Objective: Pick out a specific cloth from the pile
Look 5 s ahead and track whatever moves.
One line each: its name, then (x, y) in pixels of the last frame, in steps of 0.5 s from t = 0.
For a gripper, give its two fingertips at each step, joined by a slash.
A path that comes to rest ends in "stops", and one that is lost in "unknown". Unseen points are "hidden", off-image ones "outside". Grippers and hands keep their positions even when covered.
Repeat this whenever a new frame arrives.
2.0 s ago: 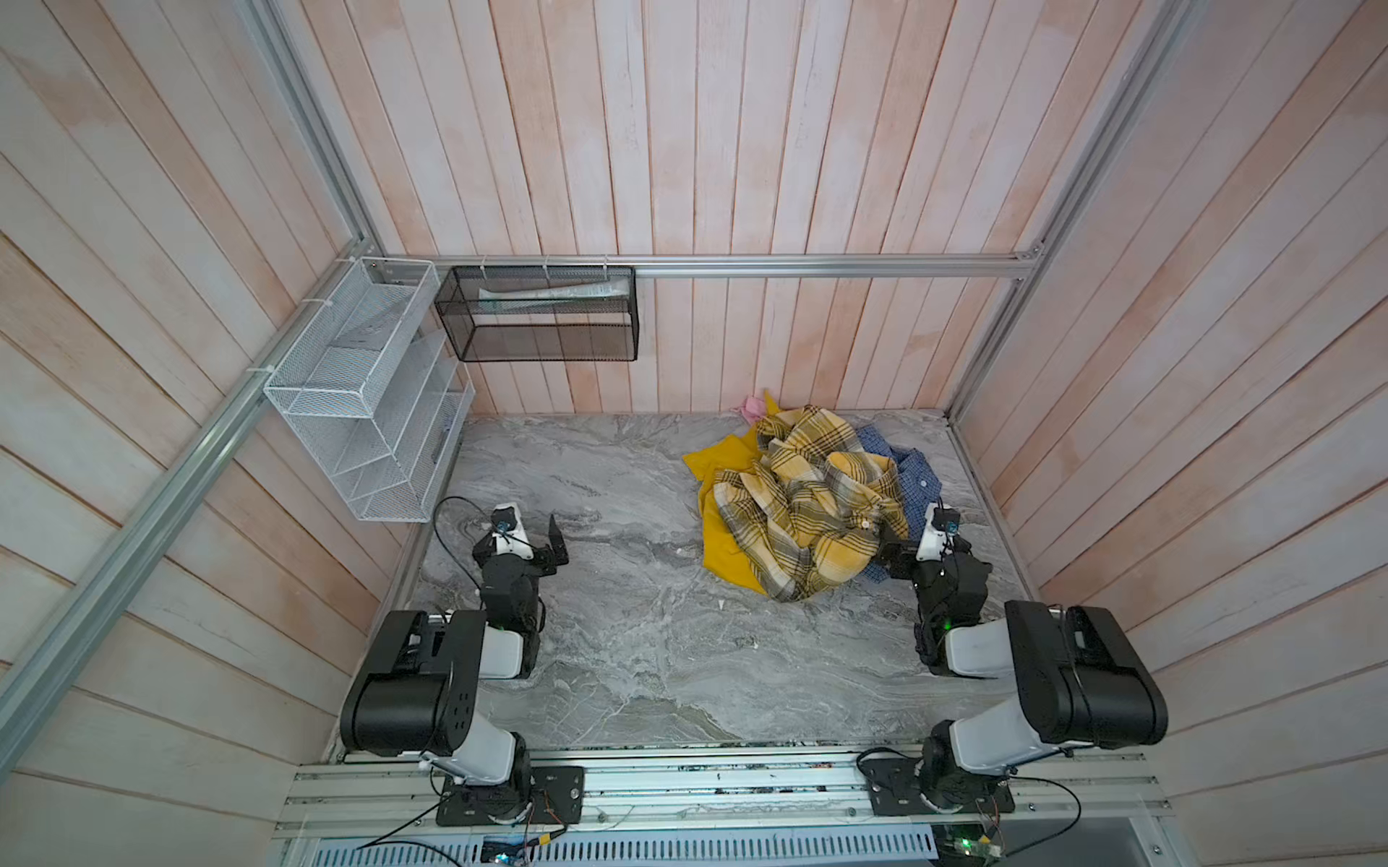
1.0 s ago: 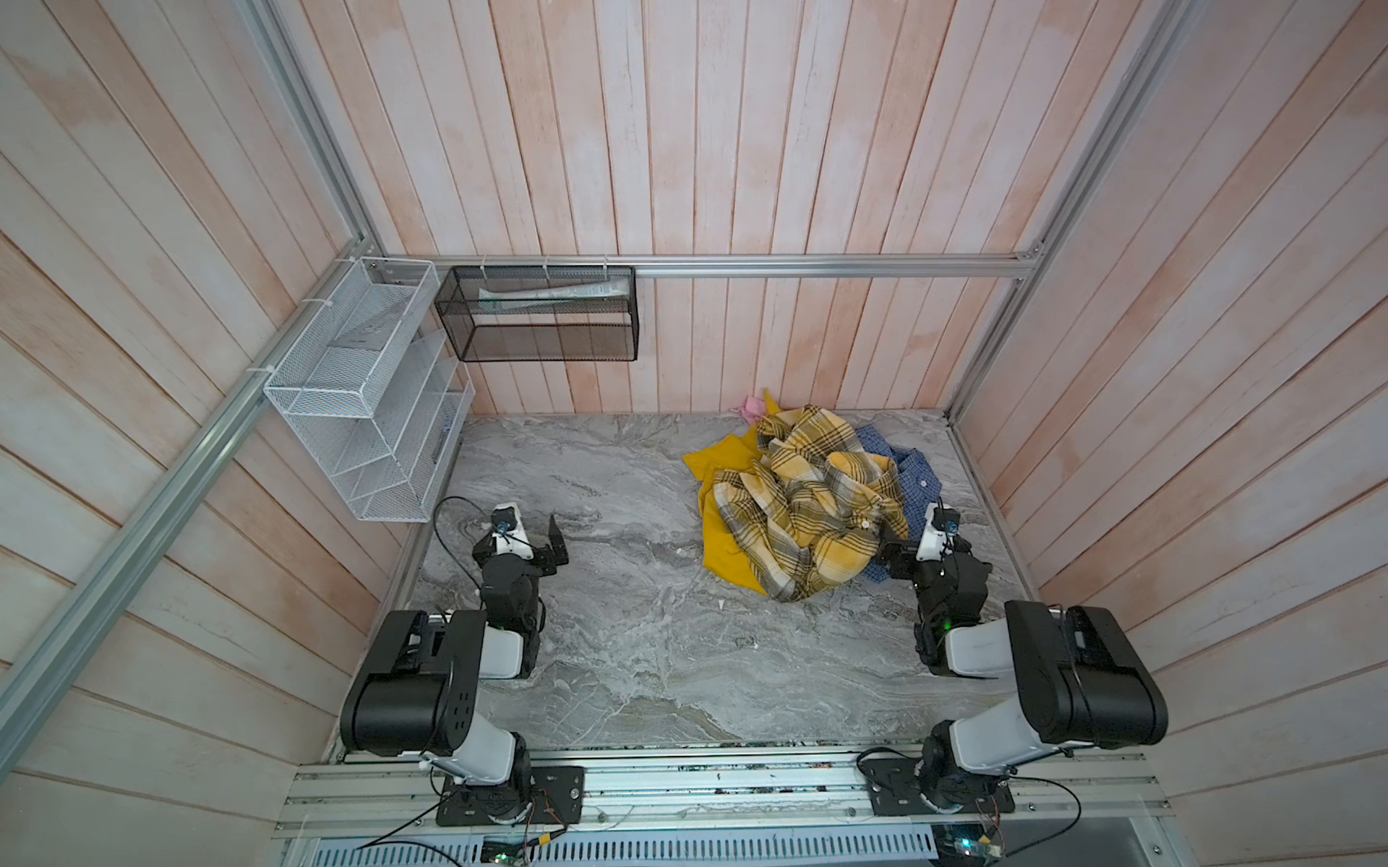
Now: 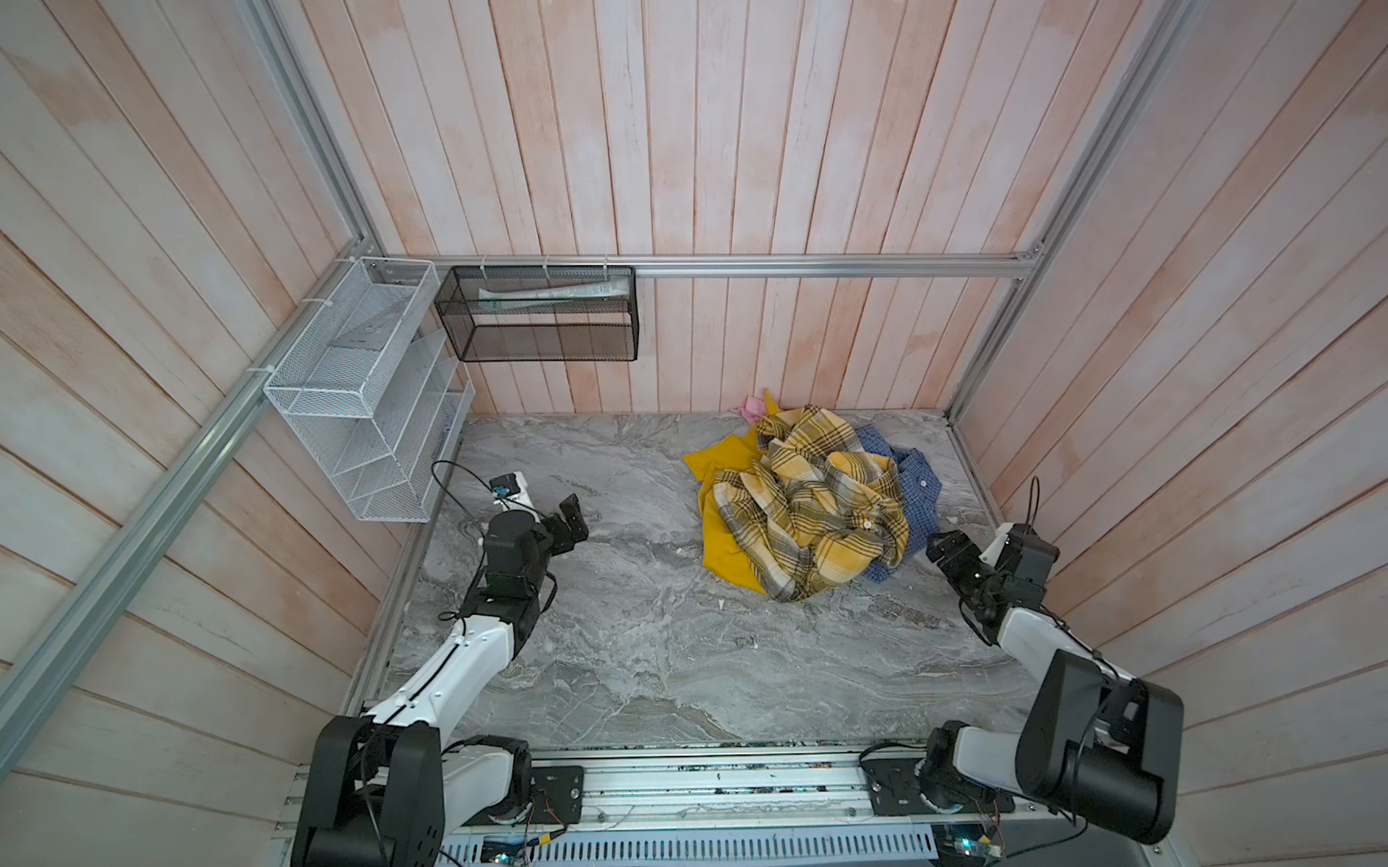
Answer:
blue checked shirt: (889, 494) (889, 494) (889, 494) (889, 494) (890, 493) (891, 488) (894, 480) (906, 472) (915, 463) (902, 440) (875, 436)
robot's left gripper: (524, 513)/(574, 498) (517, 525)/(569, 508) (515, 530)/(566, 512) (516, 538)/(565, 516) (518, 539)/(566, 518) (518, 541)/(567, 519) (521, 541)/(569, 520) (524, 542)/(573, 522) (529, 545)/(577, 525) (532, 546)/(580, 526) (547, 545)/(594, 527)
robot's right gripper: (933, 534)/(958, 565) (927, 529)/(942, 550) (911, 539)/(921, 554) (909, 539)/(910, 540) (912, 522)/(912, 522) (918, 492)/(918, 492) (915, 466)/(915, 466) (921, 429)/(921, 429) (933, 390)/(933, 390) (951, 311)/(951, 311) (902, 212)/(902, 212)

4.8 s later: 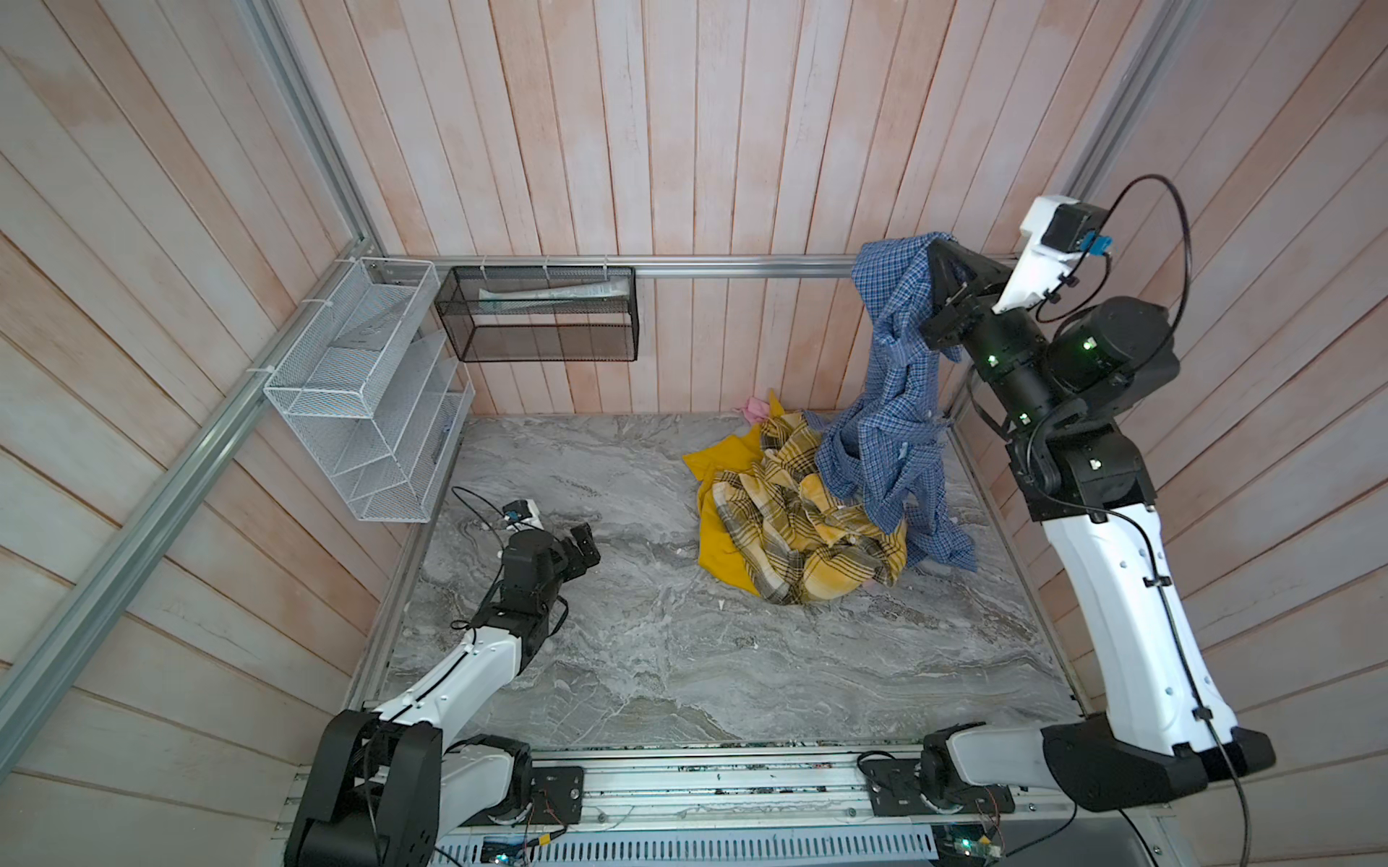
blue checked shirt: (894, 425) (837, 460) (823, 485) (810, 505) (806, 501) (811, 494) (814, 492) (815, 488) (799, 475) (765, 464) (751, 465)
robot's left gripper: (541, 546)/(588, 527) (550, 545)/(597, 528) (550, 545)/(597, 528) (551, 548)/(598, 531) (551, 549)/(598, 532) (555, 550)/(602, 534) (553, 551)/(601, 534) (549, 560)/(597, 542) (549, 560)/(597, 542) (581, 526)/(630, 518) (635, 444)/(687, 454)
robot's right gripper: (931, 246)/(931, 246) (846, 283)/(846, 283) (812, 451)/(812, 451) (799, 472)/(830, 466) (764, 463)/(811, 440) (733, 568)/(761, 533) (745, 575)/(756, 556) (741, 531)/(742, 531) (745, 450)/(745, 450) (745, 265)/(745, 265) (680, 283)/(680, 283)

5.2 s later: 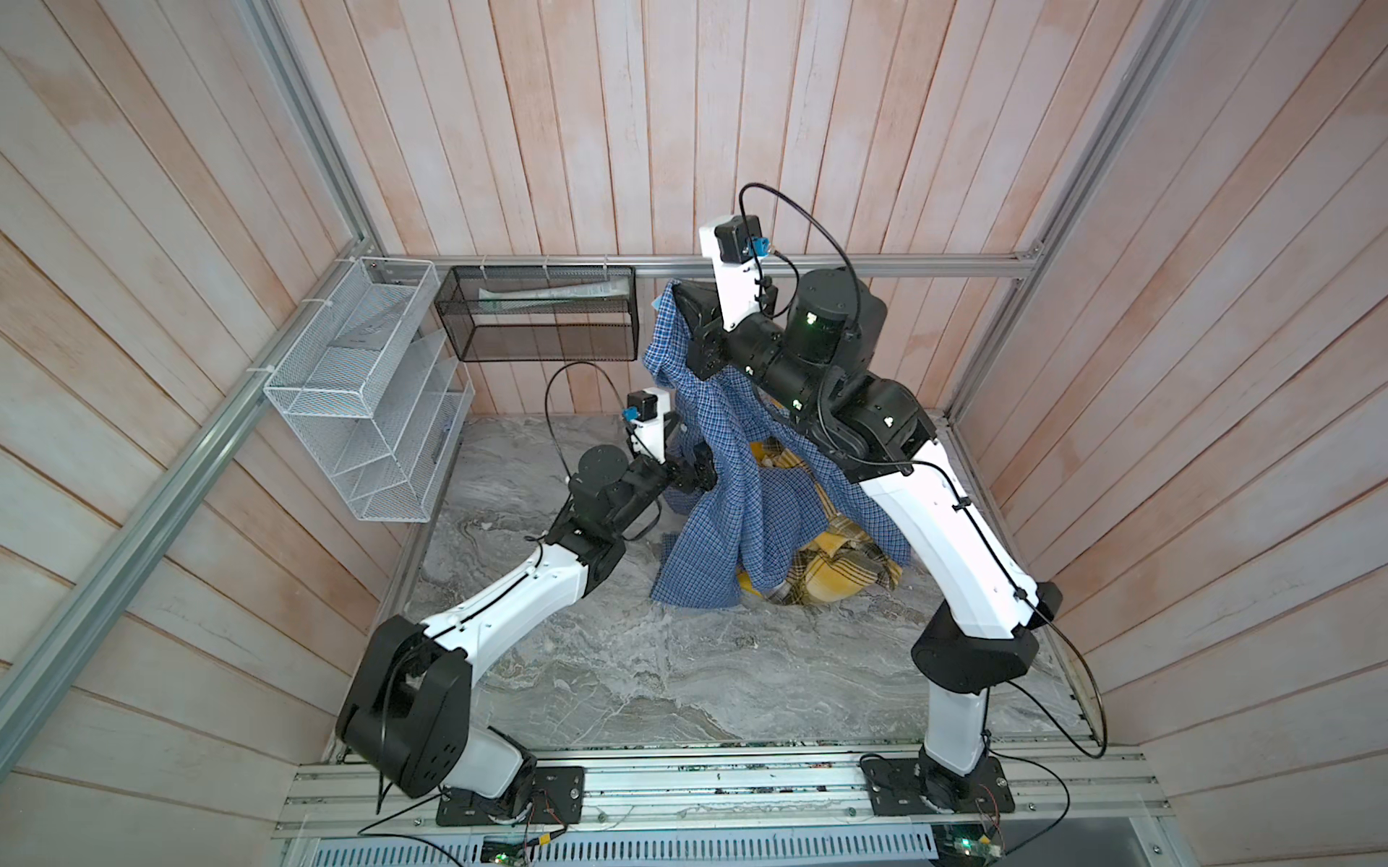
blue checked shirt: (750, 466) (766, 466) (765, 473) (749, 456) (660, 384) (577, 362) (570, 442) (575, 505) (560, 527) (555, 544) (568, 556)
robot's left gripper: (681, 414)/(729, 433) (740, 378)/(782, 409) (772, 378)/(773, 380) (729, 354)/(731, 356) (614, 267)/(617, 268) (501, 222)/(504, 222) (536, 376)/(538, 376) (538, 463)/(540, 463) (535, 479)/(537, 478) (537, 511)/(539, 510) (533, 537)/(572, 529)
robot's right gripper: (672, 286)/(672, 286) (695, 299)/(695, 299) (735, 312)/(735, 312) (748, 329)/(788, 317) (765, 343)/(817, 333) (778, 368)/(831, 359) (783, 401)/(834, 393) (785, 411)/(834, 405) (782, 416)/(830, 410) (785, 428)/(832, 424) (790, 427)/(837, 424)

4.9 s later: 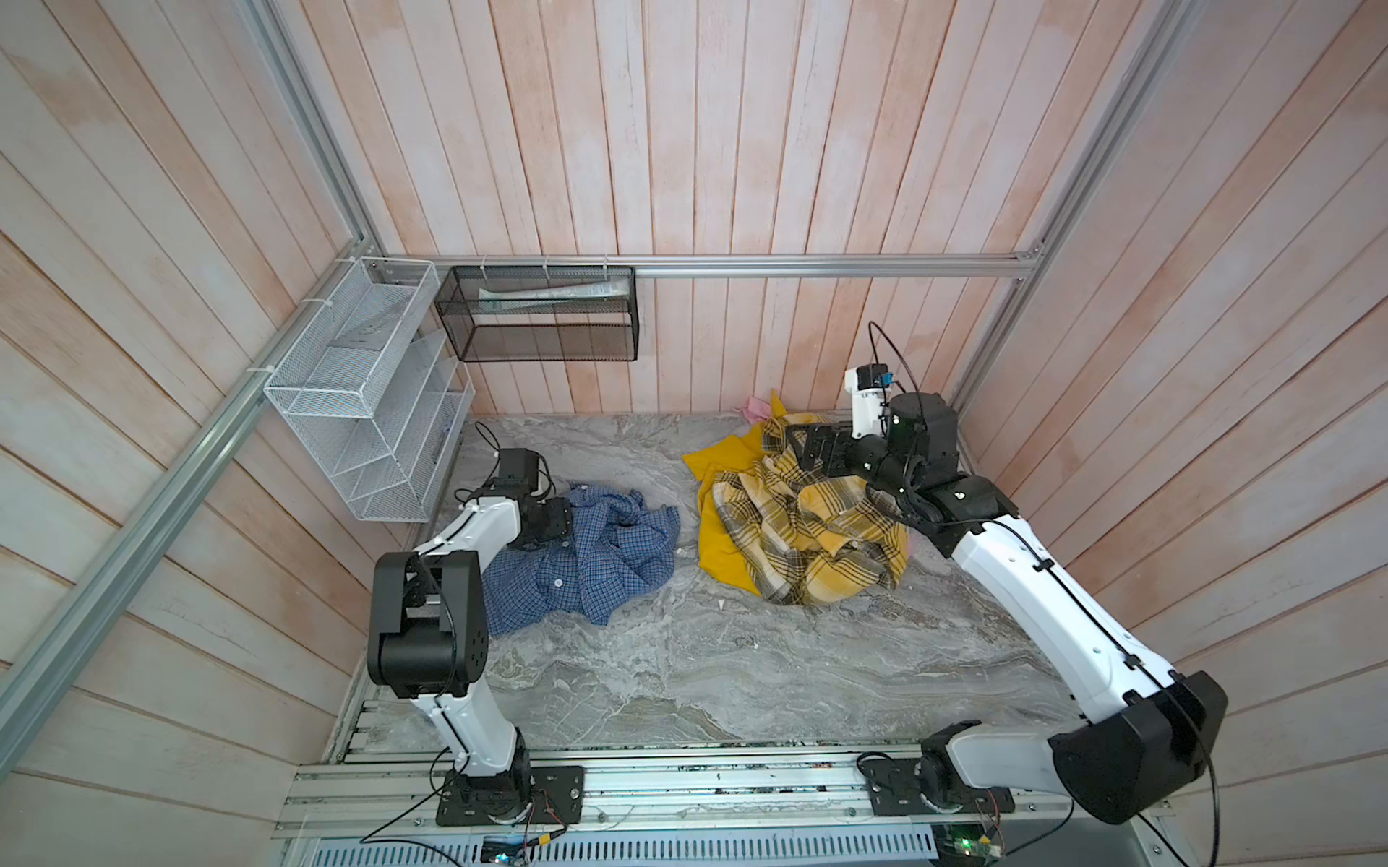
blue checked shirt: (570, 555) (560, 559) (566, 553) (572, 547) (573, 525) (562, 465) (529, 421) (510, 444) (522, 490) (534, 514) (534, 516)
robot's left gripper: (532, 534)/(569, 525) (495, 522)/(540, 510) (513, 504)/(563, 494) (551, 573)/(603, 571) (581, 554)/(583, 554) (548, 489)/(553, 487) (517, 418)/(521, 416) (503, 454)/(507, 450) (535, 513)/(539, 510) (541, 540)/(561, 523) (518, 522)/(559, 489)
robot's right gripper: (788, 427)/(835, 423) (794, 427)/(841, 425) (801, 429)/(849, 426) (804, 436)/(852, 433) (824, 441)/(874, 441) (825, 444)/(874, 443) (824, 446)/(874, 445) (823, 449)/(872, 448) (823, 453)/(871, 453) (822, 455)/(871, 455) (831, 460)/(881, 458)

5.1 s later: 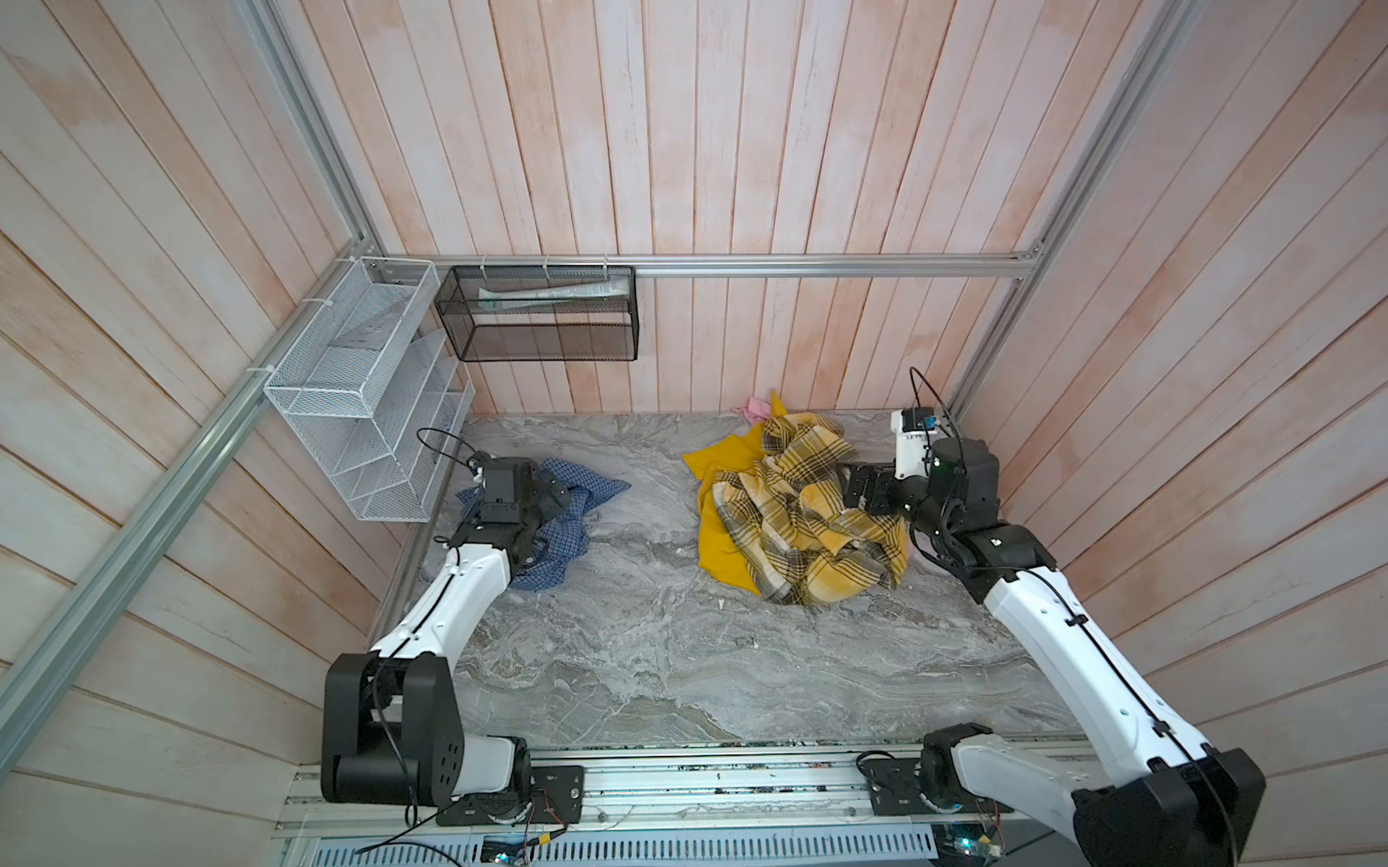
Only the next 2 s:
robot's left gripper: (513, 517)/(555, 484) (482, 558)/(535, 532) (475, 561)/(529, 540) (485, 543)/(538, 528) (499, 529)/(552, 521)
robot's right gripper: (838, 463)/(890, 461) (874, 534)/(931, 536) (901, 538)/(957, 548) (885, 522)/(938, 526) (884, 523)/(936, 527)

